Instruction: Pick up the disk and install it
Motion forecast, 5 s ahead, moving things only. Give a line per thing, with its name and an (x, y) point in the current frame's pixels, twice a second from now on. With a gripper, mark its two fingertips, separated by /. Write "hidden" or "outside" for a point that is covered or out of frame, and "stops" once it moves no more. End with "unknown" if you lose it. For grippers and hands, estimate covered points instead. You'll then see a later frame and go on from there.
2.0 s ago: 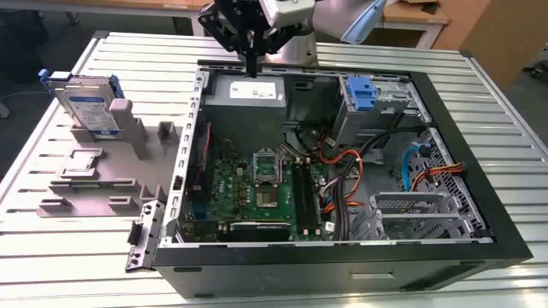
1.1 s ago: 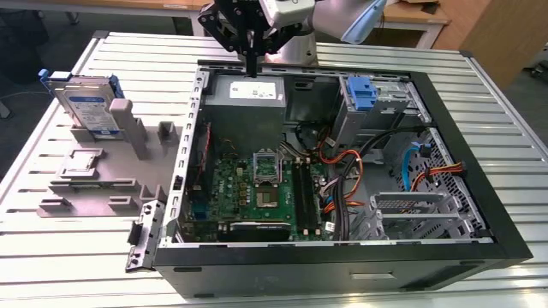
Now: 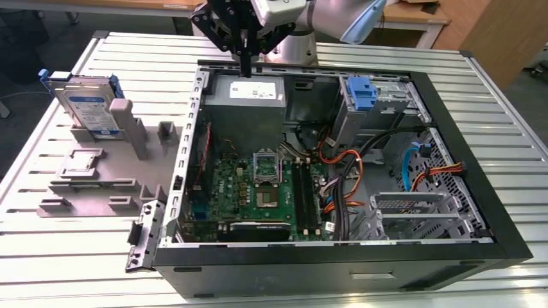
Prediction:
gripper: (248, 74)/(248, 74) (246, 74)/(246, 74) (245, 74)/(245, 74) (244, 74)/(244, 74) (244, 74)/(244, 74) (242, 74)/(242, 74) (238, 74)/(238, 74) (237, 74)/(237, 74) (232, 74)/(232, 74) stops

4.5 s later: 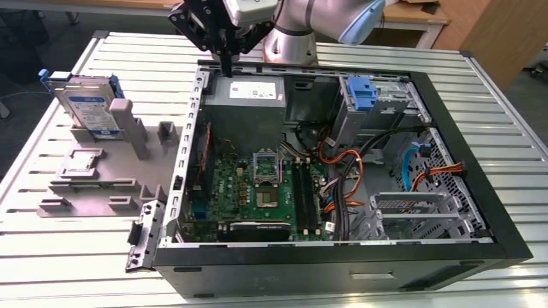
gripper: (230, 74)/(230, 74) (229, 74)/(229, 74) (229, 74)/(229, 74) (224, 74)/(224, 74) (218, 73)/(218, 73) (213, 73)/(213, 73) (209, 72)/(209, 72) (205, 72)/(205, 72) (203, 71)/(203, 71) (201, 69)/(201, 69) (197, 69)/(197, 69)

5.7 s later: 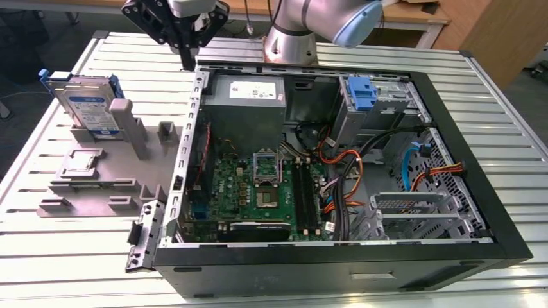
gripper: (193, 68)/(193, 68) (190, 67)/(190, 67) (187, 66)/(187, 66) (183, 65)/(183, 65) (180, 64)/(179, 64) (176, 63)/(176, 63) (171, 63)/(171, 63) (167, 62)/(167, 62) (163, 62)/(163, 62) (159, 61)/(159, 61) (154, 61)/(154, 61)

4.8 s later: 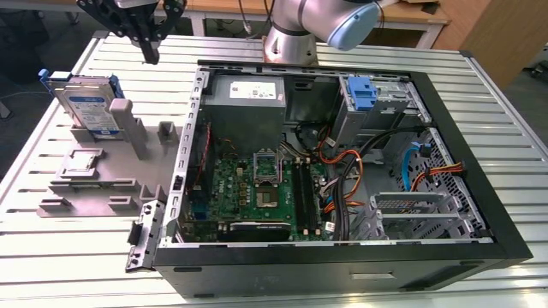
gripper: (156, 61)/(156, 61) (152, 61)/(151, 61) (147, 60)/(147, 60) (143, 60)/(142, 60) (138, 59)/(138, 59) (136, 59)/(135, 59) (136, 59)/(135, 59) (135, 59)/(135, 59) (131, 59)/(131, 59) (125, 59)/(125, 59) (120, 60)/(120, 60)

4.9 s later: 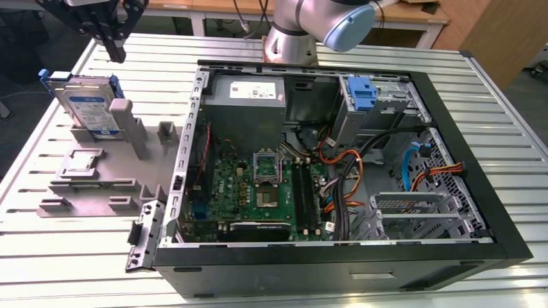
gripper: (121, 60)/(121, 60) (117, 60)/(117, 60) (113, 60)/(112, 60) (112, 60)/(112, 60) (112, 60)/(112, 60) (109, 60)/(109, 60) (103, 60)/(102, 60) (96, 60)/(96, 60) (91, 60)/(91, 60) (87, 60)/(87, 60) (82, 60)/(82, 60)

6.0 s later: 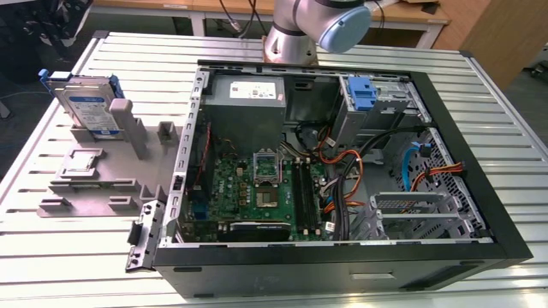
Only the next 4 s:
gripper: (73, 59)/(72, 59) (70, 58)/(70, 58) (66, 56)/(66, 56) (61, 55)/(61, 55) (56, 54)/(56, 54) (51, 54)/(51, 54) stops

